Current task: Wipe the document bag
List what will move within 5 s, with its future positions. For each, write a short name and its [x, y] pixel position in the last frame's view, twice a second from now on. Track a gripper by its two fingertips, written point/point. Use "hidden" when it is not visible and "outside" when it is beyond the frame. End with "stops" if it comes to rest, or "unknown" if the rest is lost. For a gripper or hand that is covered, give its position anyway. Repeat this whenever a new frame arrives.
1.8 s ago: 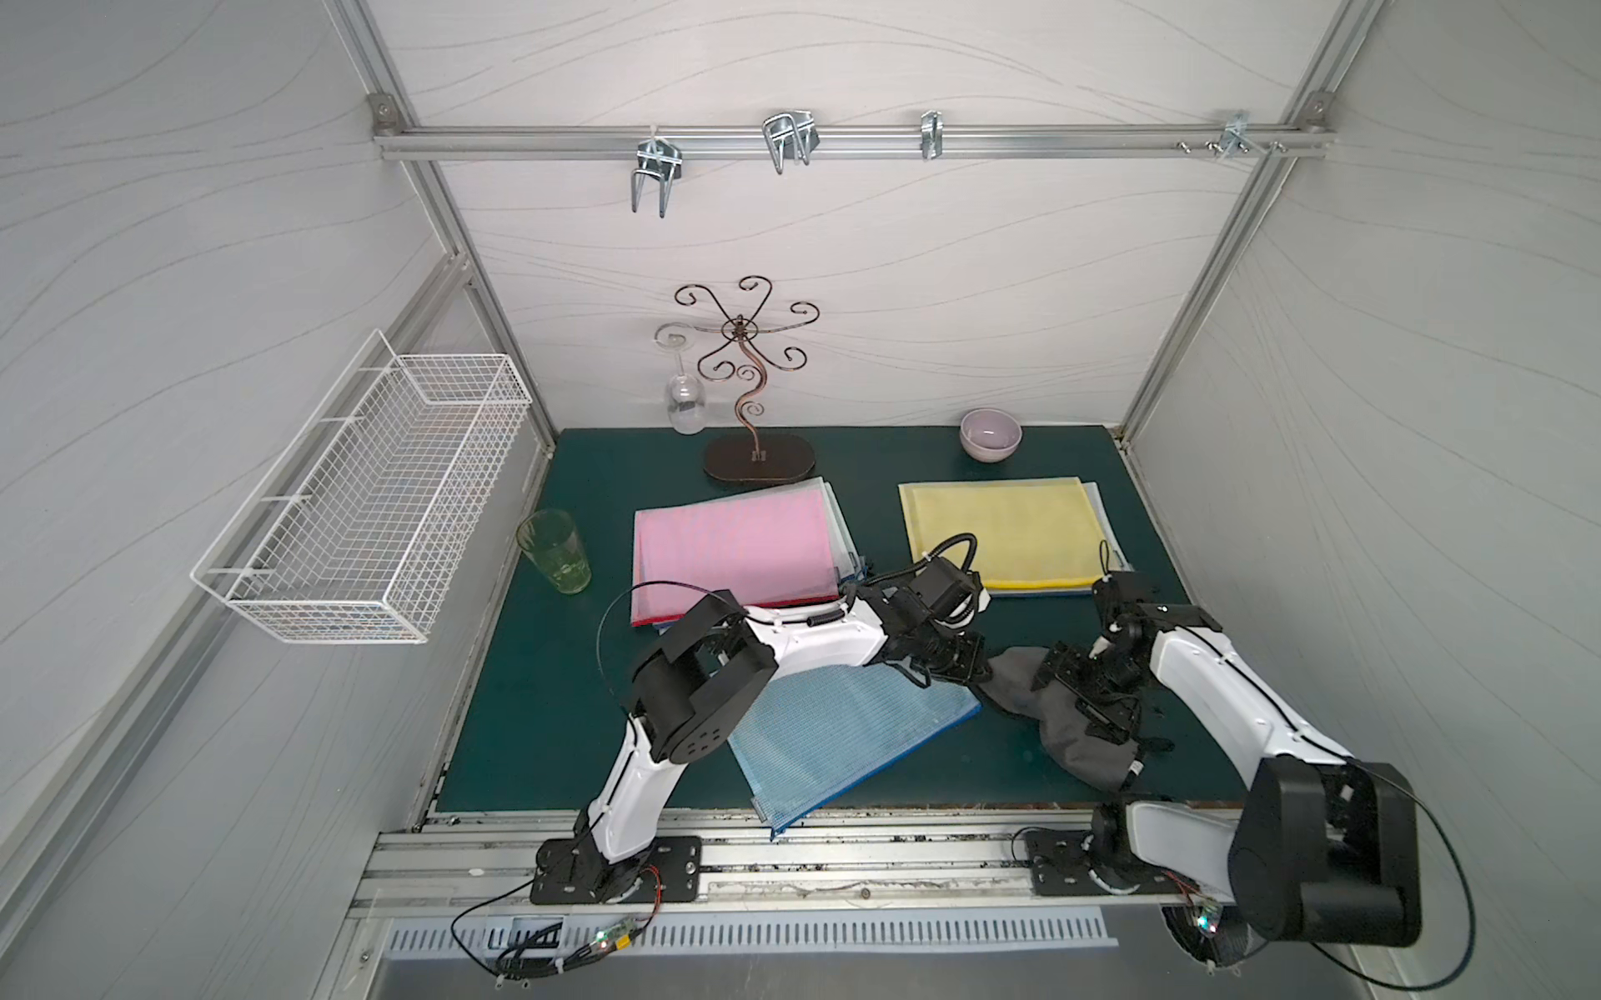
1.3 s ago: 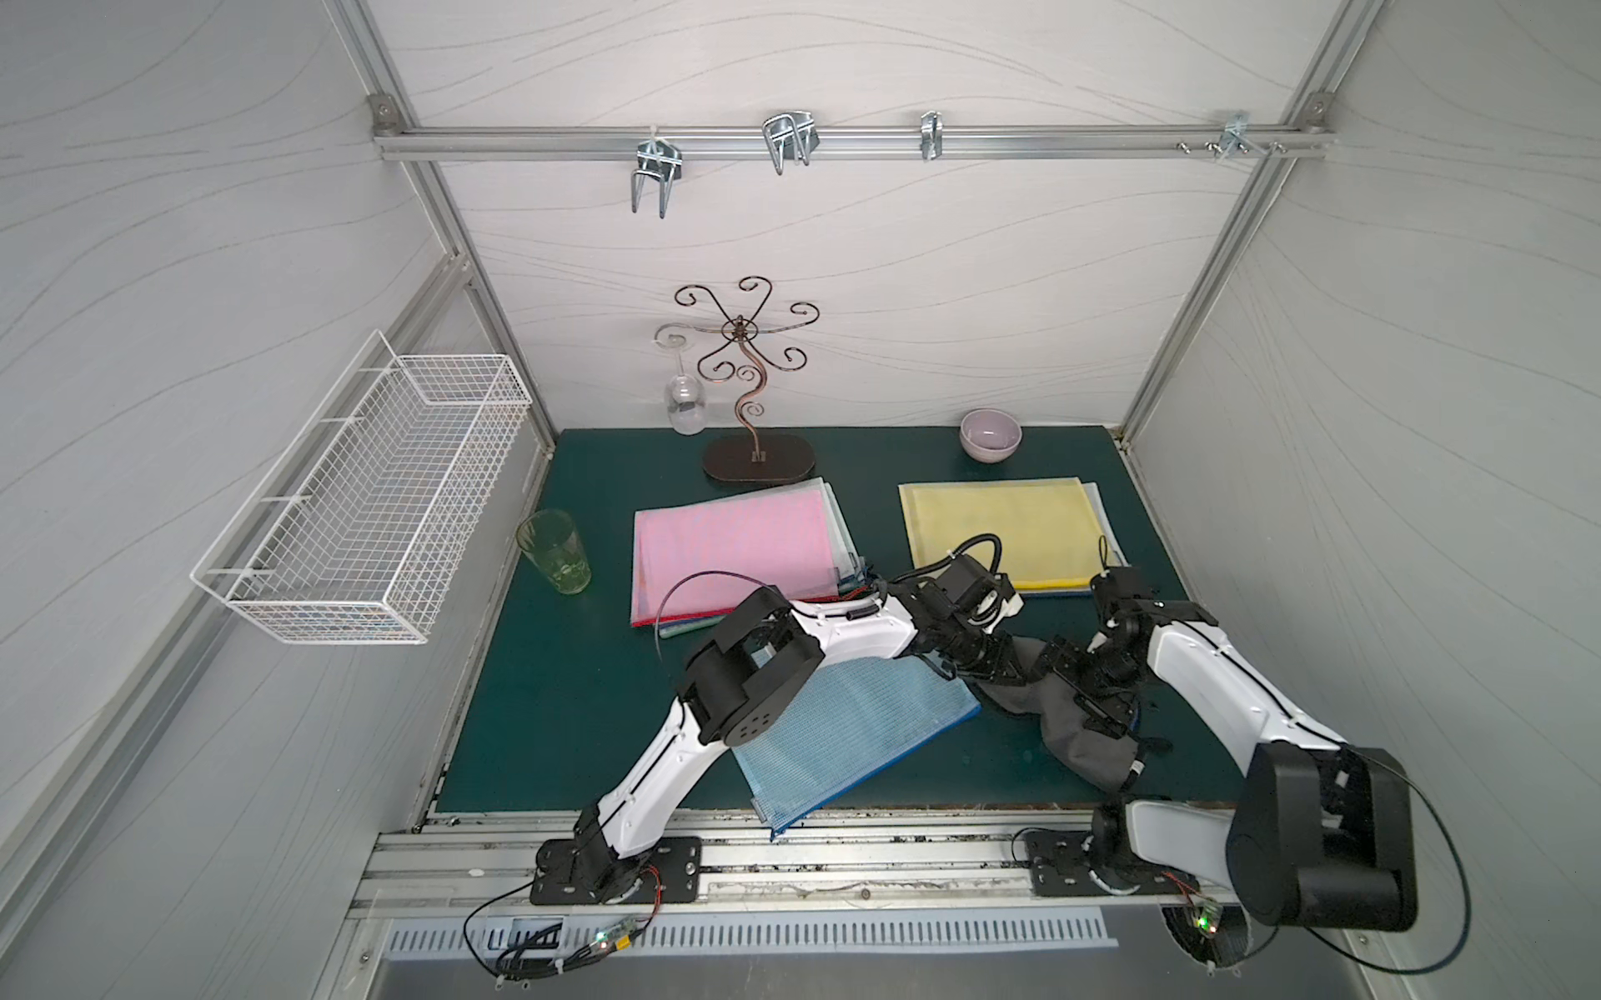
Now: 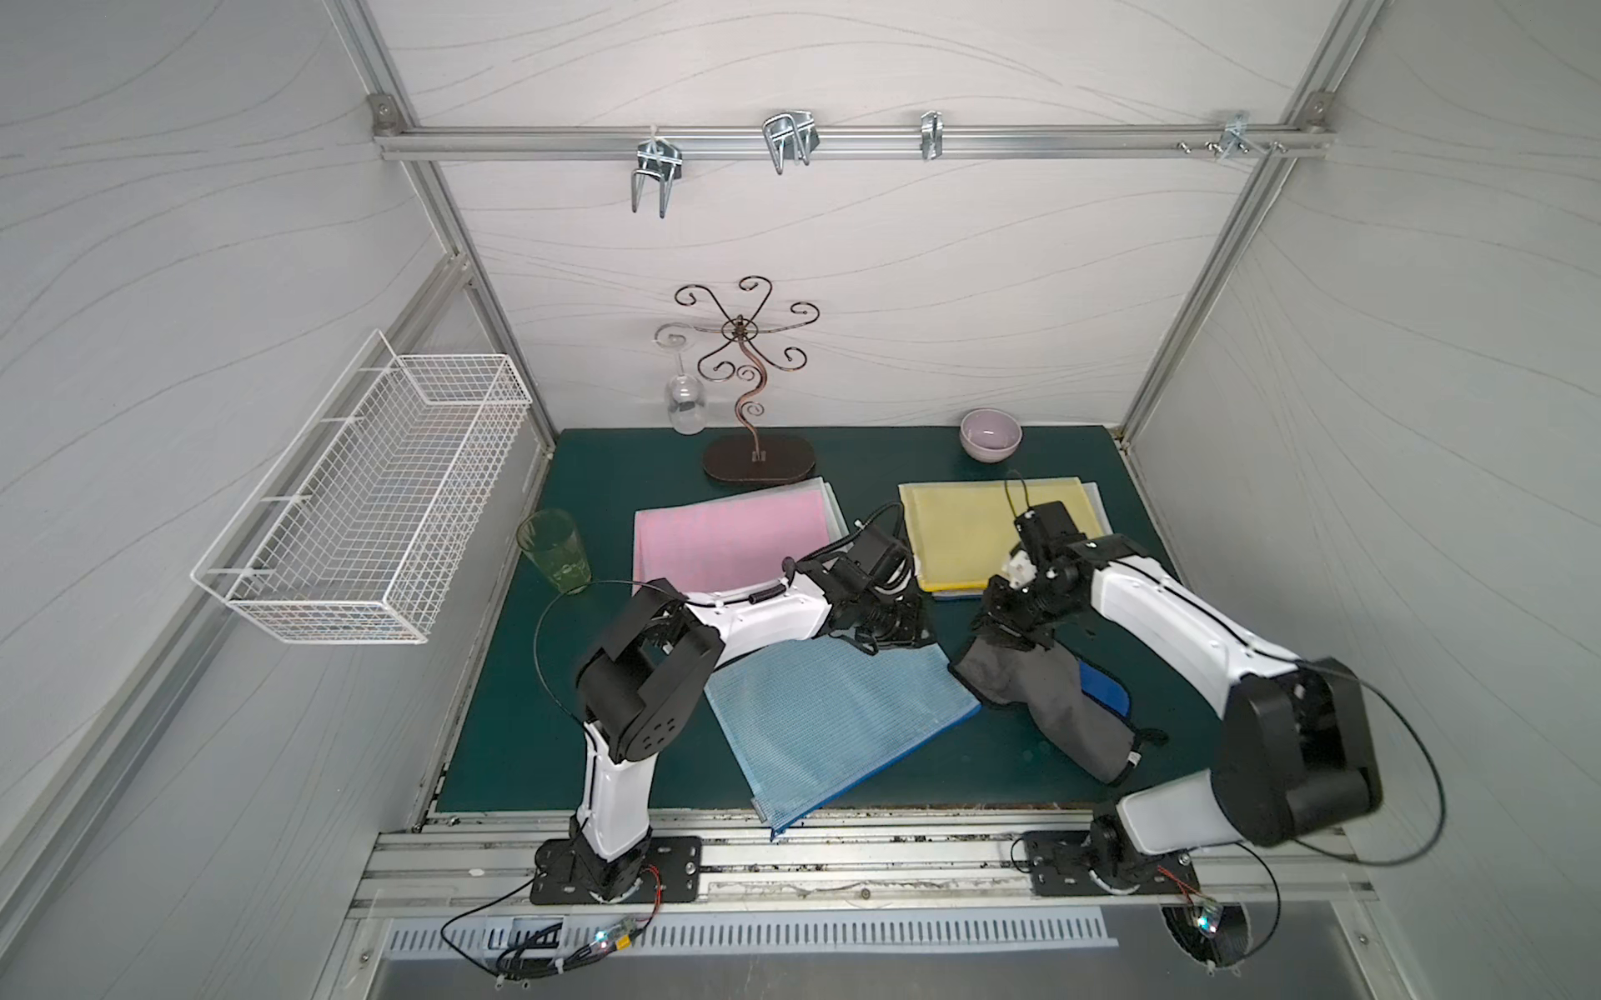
blue document bag: [836, 700] [836, 700] [834, 700] [829, 704] [899, 622] [967, 551] [992, 537] stops
robot's left gripper: [924, 641]/[939, 640] [869, 690]/[878, 689] [867, 689]/[876, 689] [855, 694]/[864, 692] [815, 651]/[831, 648] [785, 651]/[801, 648] [771, 636]/[787, 631] [771, 636]/[787, 631] [772, 637]/[788, 633] [765, 633]/[783, 627] [692, 631]/[716, 607]
robot's right gripper: [969, 631]/[985, 640] [922, 641]/[950, 651] [903, 662]/[930, 667] [894, 683]/[896, 683] [979, 588]/[981, 588] [1026, 532]/[1027, 532] [1052, 526]/[1054, 526] [1059, 523]/[1060, 523] [1048, 531]/[1082, 530] [1041, 514]/[1098, 512] [894, 545]/[949, 537]

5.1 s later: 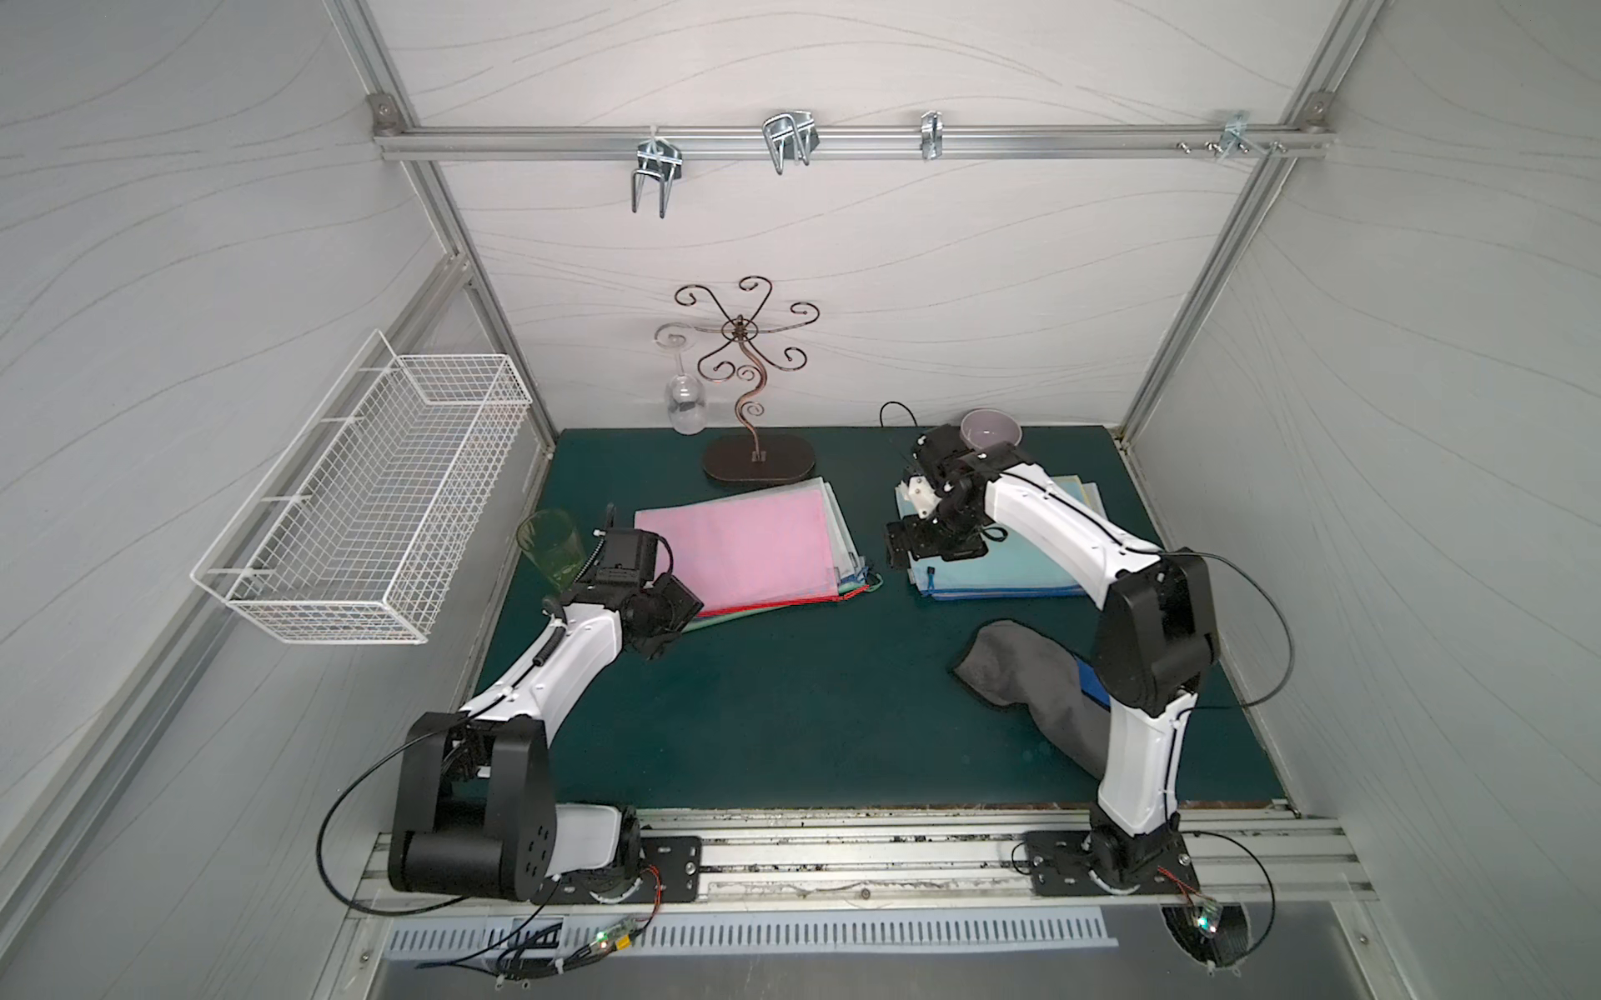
pink document bag: [735, 552] [735, 552] [737, 552] [742, 551] [747, 551] [768, 582] [821, 669] [857, 707] stops
gray cloth: [1053, 692] [1053, 692] [1053, 692] [1053, 692] [1053, 692] [1053, 692] [1053, 693] [1051, 696] [994, 694] [864, 685] [845, 654]
robot's left gripper: [676, 630]/[697, 604] [641, 643]/[658, 612] [636, 635]/[653, 604] [646, 612]/[652, 602] [651, 605]/[651, 605] [669, 608]/[669, 608] [701, 728]/[701, 728] [728, 722]/[728, 722] [730, 711]/[730, 711] stops
robot's right gripper: [891, 564]/[946, 557] [898, 580]/[954, 574] [894, 579]/[949, 574] [891, 579]/[945, 575] [885, 582]/[938, 578] [886, 588]/[941, 584] [963, 635]/[1028, 645] [997, 673]/[1046, 693] [974, 620]/[978, 621] [786, 687]/[789, 688] [892, 624]/[896, 625]

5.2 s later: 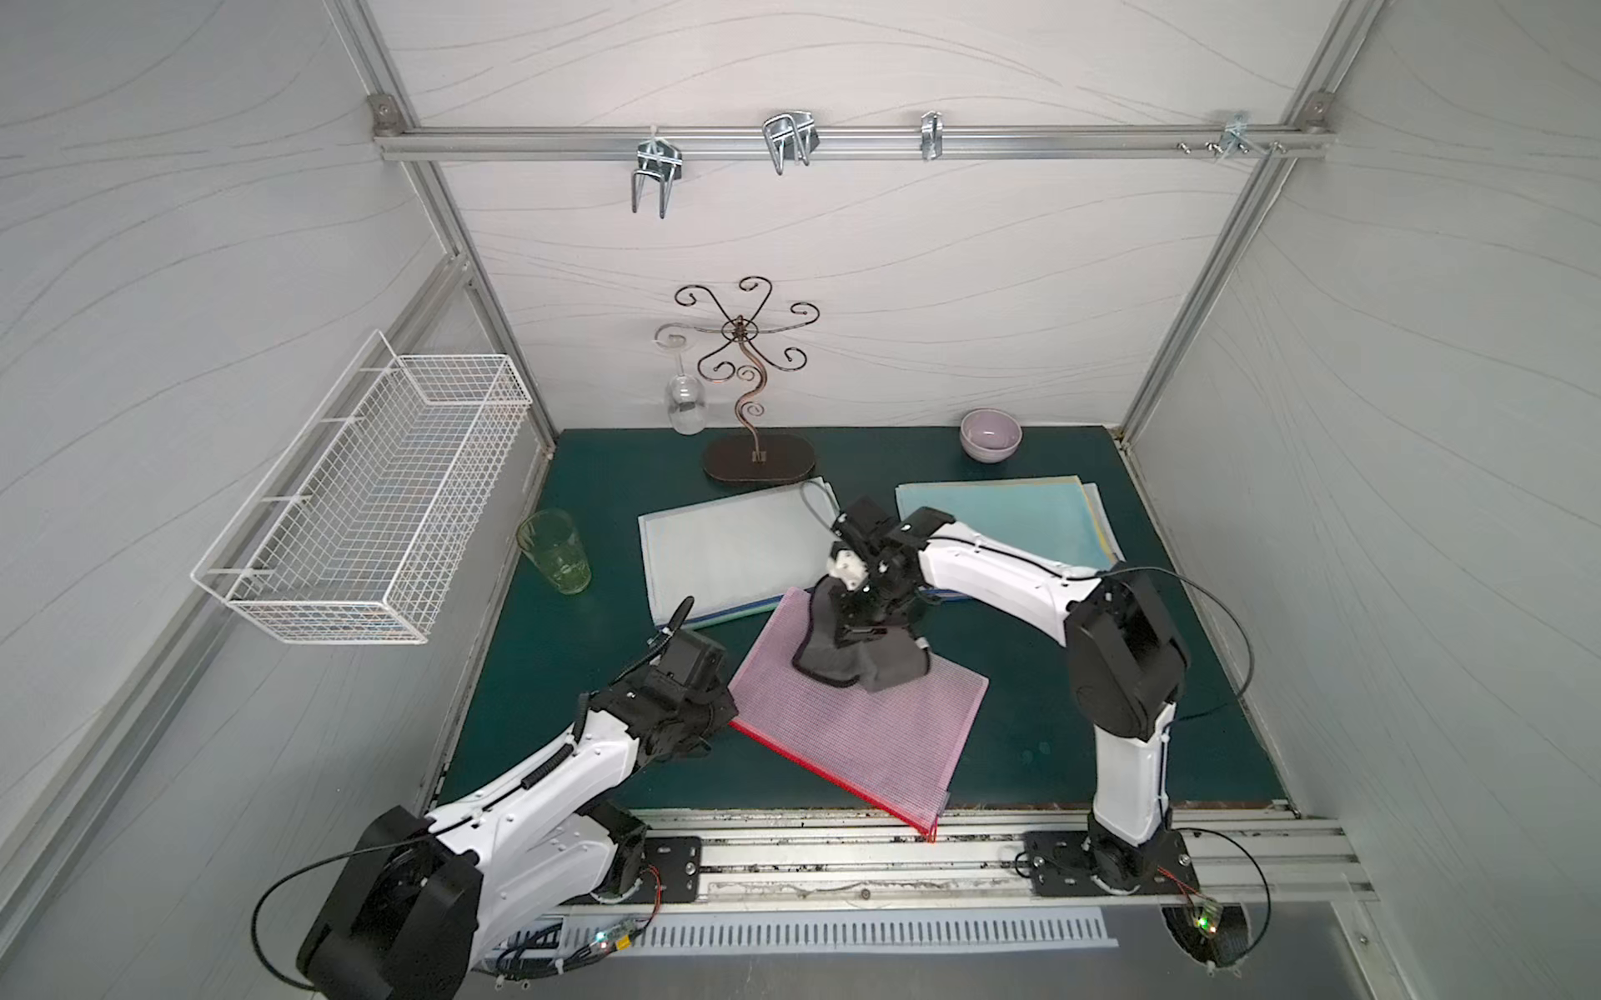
pink document bag: [858, 707] [850, 706] [844, 701] [832, 687] [738, 624] [698, 636] [754, 686] [803, 689] [823, 690] stops
gray cloth: [858, 640] [869, 689] [948, 693] [1002, 691] [1022, 685] [1031, 682] [1030, 667] [1014, 642] [956, 637] [868, 645] [820, 668]
robot's left gripper: [721, 711]/[721, 711] [713, 701]/[713, 701] [713, 697]/[713, 697] [713, 685]/[713, 685] [642, 591]/[642, 591] [739, 548]/[739, 548] [906, 685]/[906, 685] [908, 685]/[934, 696] [781, 699]/[781, 699] [746, 739]/[746, 739] [747, 739]/[747, 739]
robot's right gripper: [839, 643]/[842, 643] [945, 691]/[949, 691] [884, 753]/[888, 753] [978, 684]/[982, 685] [1000, 689]/[1004, 690] [998, 688]/[1001, 689] [1018, 656]/[1022, 658] [1021, 651]/[1025, 653] [900, 630]/[904, 631] [746, 673]/[749, 673] [861, 623]/[864, 622]

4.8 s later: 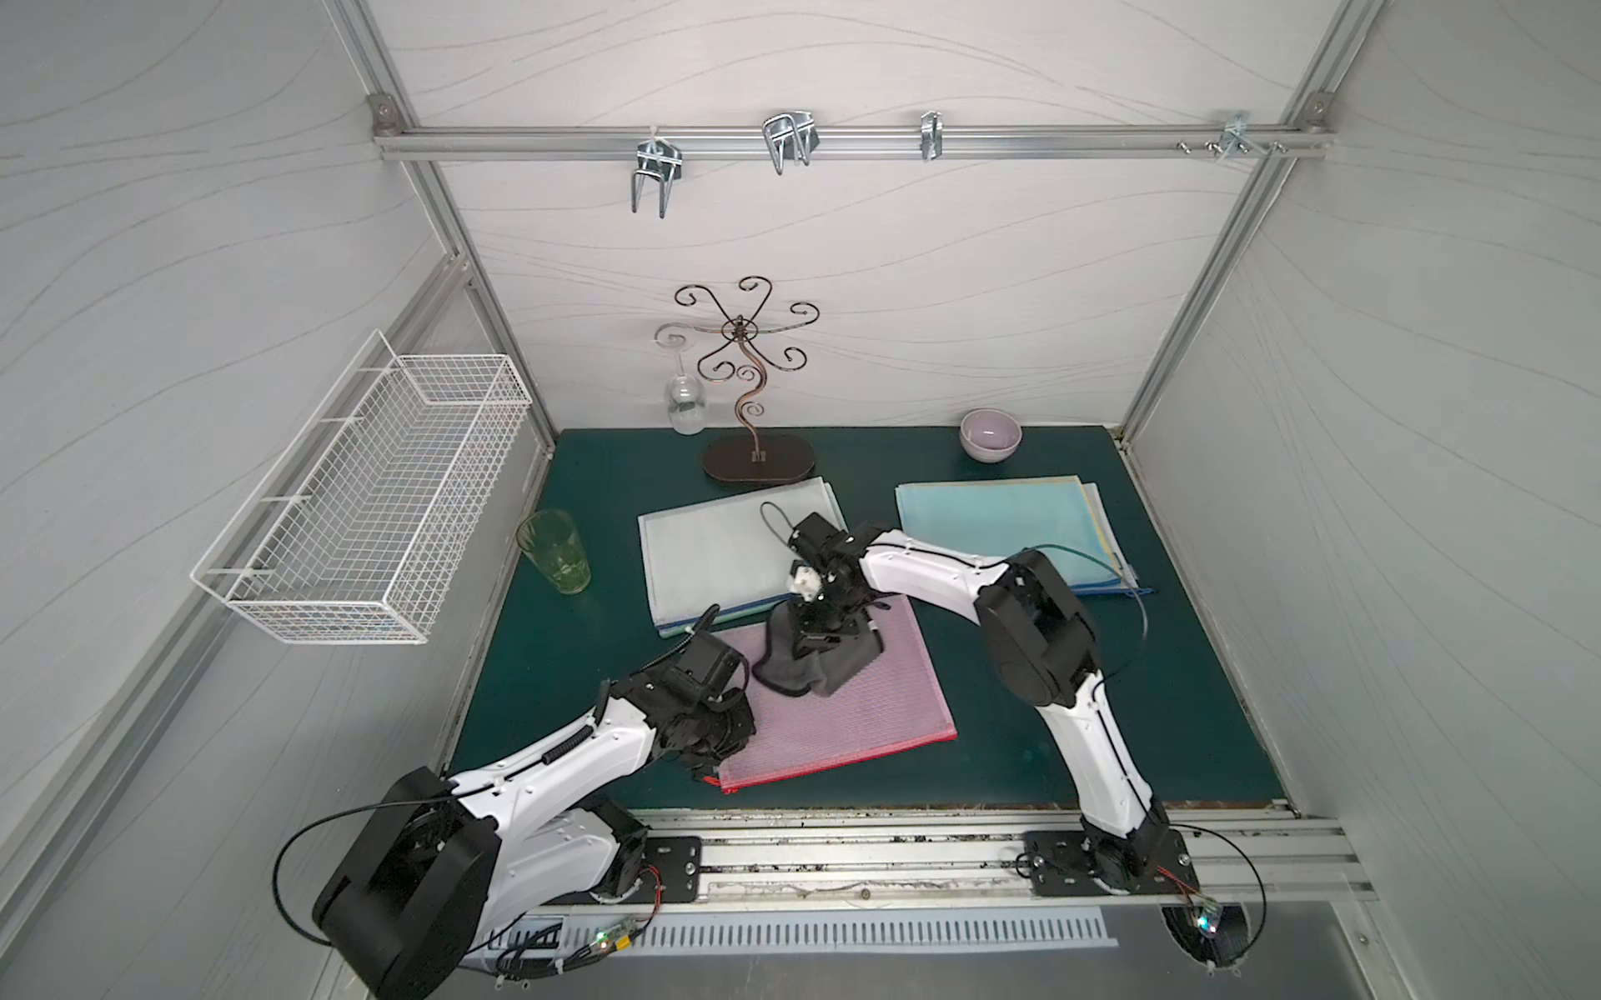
gray cloth: [816, 650] [825, 695] [933, 690] [1038, 697] [1034, 691] stops
robot's left gripper: [746, 739]/[746, 739] [746, 738]/[746, 738] [745, 738]/[745, 738] [741, 733]/[741, 733] [759, 683]/[759, 683] [904, 646]/[904, 646] [973, 679]/[973, 679] [987, 684]/[987, 684] [969, 681]/[984, 682] [915, 650]/[933, 649] [858, 681]/[873, 679]
robot's right gripper: [796, 655]/[799, 655] [806, 705]/[809, 704] [917, 708]/[920, 709] [1009, 697]/[1018, 701] [995, 674]/[1059, 703] [990, 692]/[1053, 721] [984, 672]/[1043, 707] [1011, 653]/[1070, 694] [1015, 625]/[1069, 662] [963, 639]/[993, 653] [907, 645]/[935, 654]

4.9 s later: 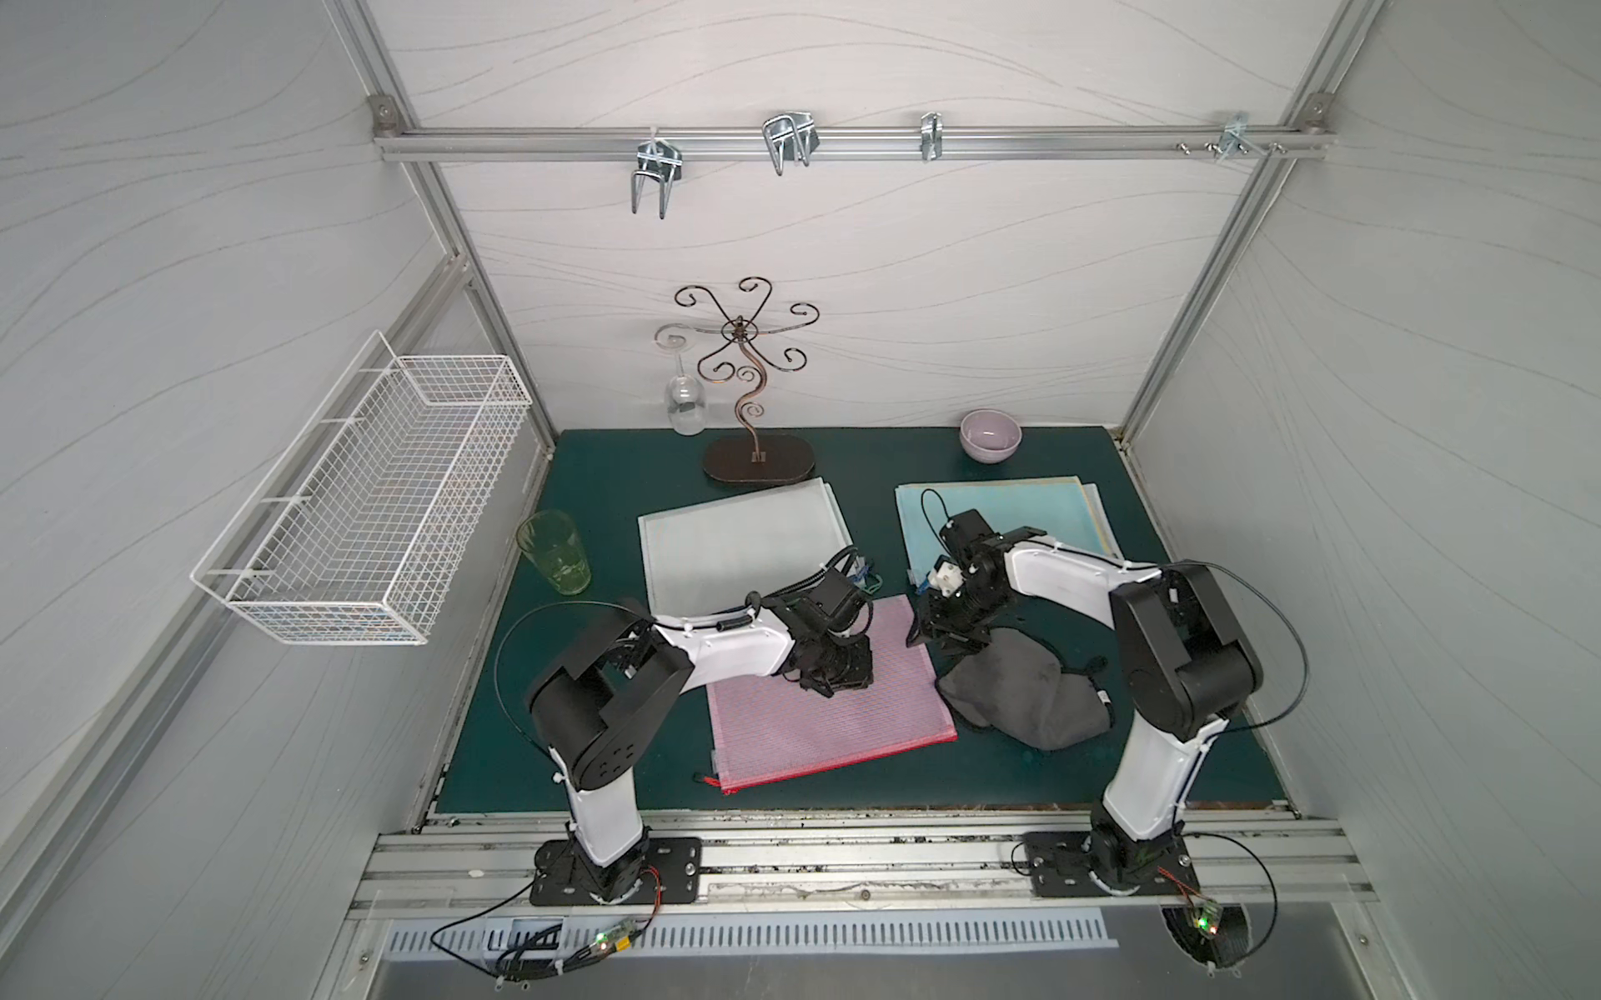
pink document bag: [823, 690] [821, 692] [818, 680] [920, 583] [982, 534] [1003, 530] stops
robot's left gripper: [858, 682]/[874, 680] [855, 679]/[870, 677] [835, 664]/[852, 659] [802, 640]/[820, 635] [787, 626]/[806, 621] [783, 619]/[801, 613] [779, 619]/[798, 612] [728, 624]/[751, 607] [719, 608]/[735, 582] [681, 608]/[695, 579] [667, 621]/[683, 594]
robot's right gripper: [908, 643]/[935, 652] [877, 659]/[899, 665] [882, 645]/[883, 645] [1003, 556]/[1004, 557] [1032, 521]/[1033, 521] [1057, 521]/[1058, 521] [1041, 525]/[1090, 509] [979, 496]/[1036, 494] [905, 560]/[957, 564] stops

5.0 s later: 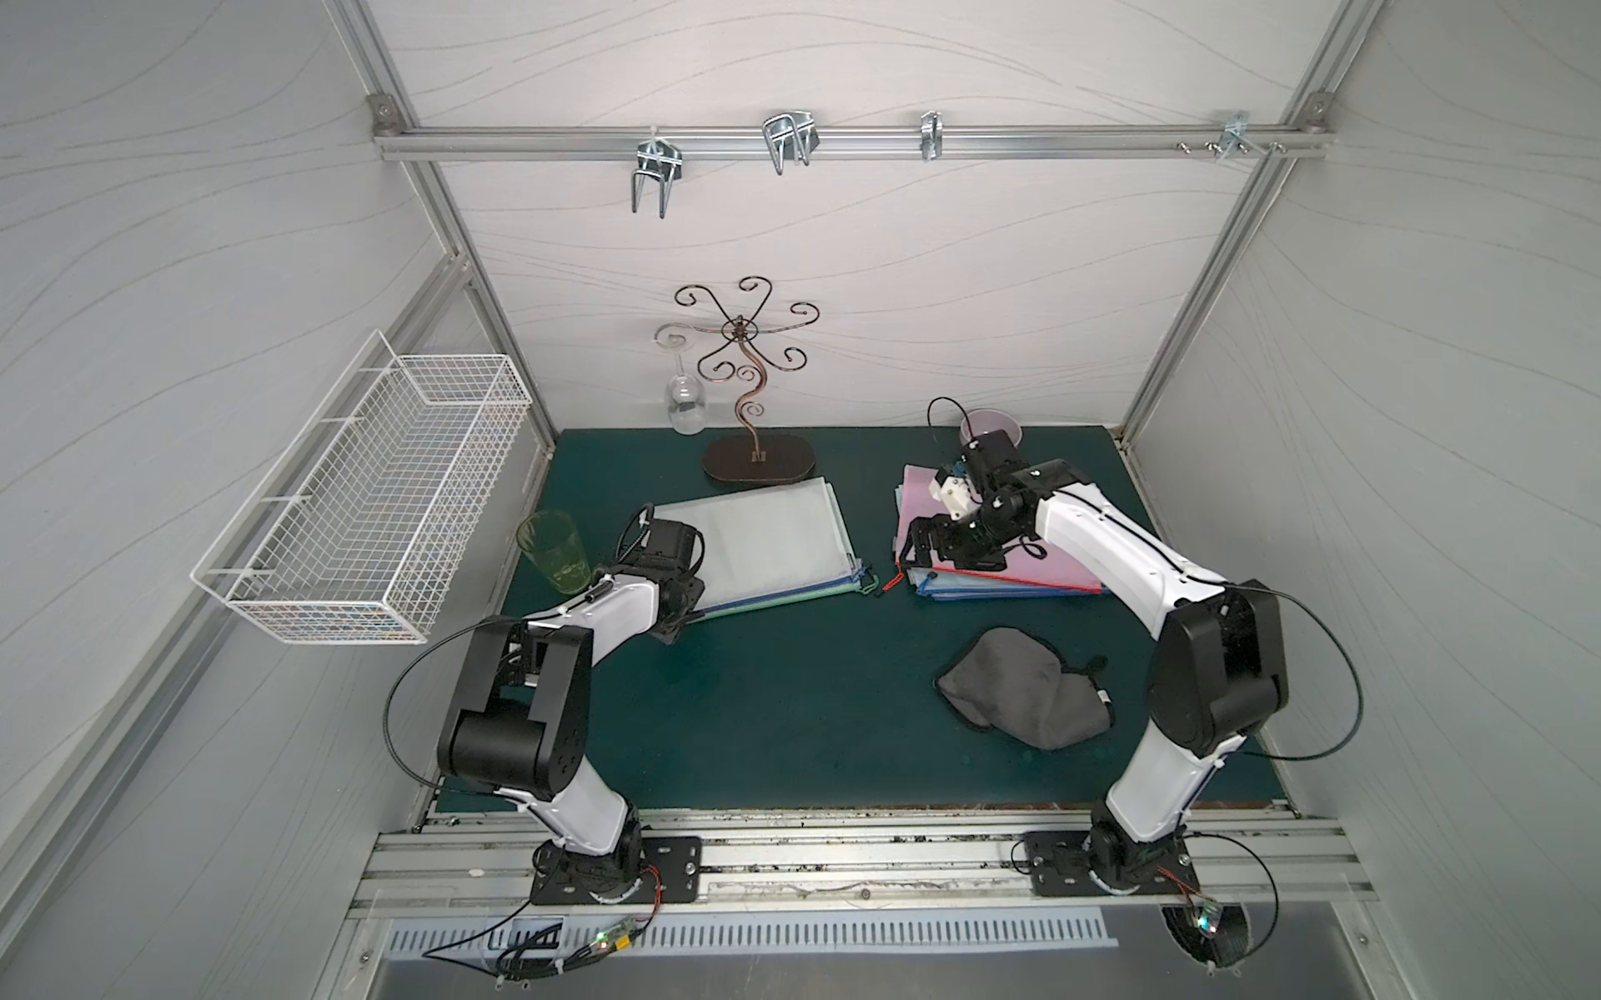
white document bag with blue zipper: [748, 550] [748, 542] [753, 534] [756, 532] [762, 549] [779, 600] [827, 691] [848, 709] stops
gray cloth: [1026, 687] [1026, 687] [1026, 687] [1026, 687] [1026, 687] [1026, 687] [1037, 693] [1048, 700] [1007, 690] [947, 672] [887, 655]
robot's left gripper: [668, 621]/[683, 594] [669, 614]/[686, 589] [677, 596]/[690, 577] [685, 575]/[697, 553] [706, 571]/[706, 571] [710, 572]/[710, 572] [748, 706]/[748, 706] [764, 694]/[764, 694] stops
robot's right gripper: [901, 561]/[952, 565] [900, 563]/[951, 567] [898, 565]/[949, 570] [895, 570]/[946, 575] [893, 569]/[943, 575] [902, 573]/[956, 578] [966, 665]/[1032, 675] [1001, 701]/[1036, 715] [935, 621]/[939, 621] [774, 672]/[776, 673] [875, 621]/[879, 621]

